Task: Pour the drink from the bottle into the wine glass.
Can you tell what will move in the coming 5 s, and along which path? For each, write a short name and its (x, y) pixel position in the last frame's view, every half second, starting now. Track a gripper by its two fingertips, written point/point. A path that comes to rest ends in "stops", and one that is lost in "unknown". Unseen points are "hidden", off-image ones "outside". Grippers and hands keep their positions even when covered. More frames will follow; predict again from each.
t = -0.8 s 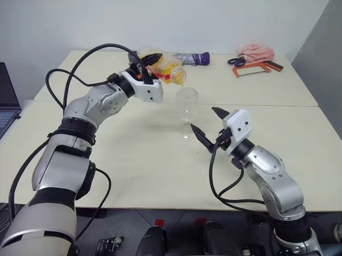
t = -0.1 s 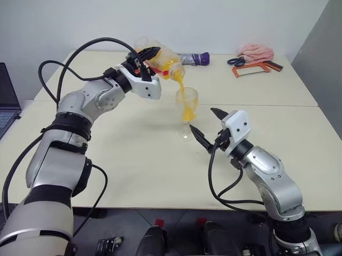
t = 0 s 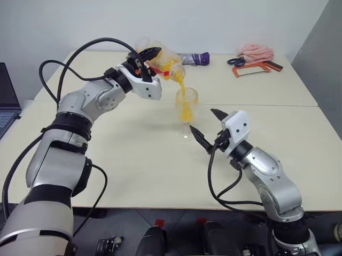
clear plastic juice bottle: (159, 58) (159, 56) (158, 54) (159, 54) (160, 55) (163, 61) (134, 69) (99, 104) (94, 109) stops
left gripper: (161, 48)/(156, 73) (161, 46)/(155, 71) (160, 44)/(154, 69) (161, 43)/(155, 69) (163, 44)/(157, 69) (165, 48)/(162, 71) (124, 64)/(143, 73) (86, 106)/(107, 105) (82, 112)/(104, 111) (83, 116)/(108, 117) (83, 117)/(109, 119)
right gripper: (189, 125)/(211, 109) (188, 126)/(209, 110) (186, 127)/(207, 111) (186, 127)/(207, 111) (185, 129)/(207, 113) (185, 129)/(206, 113) (178, 134)/(196, 113) (167, 138)/(182, 114) (163, 142)/(176, 118) (165, 152)/(176, 127) (167, 158)/(177, 132)

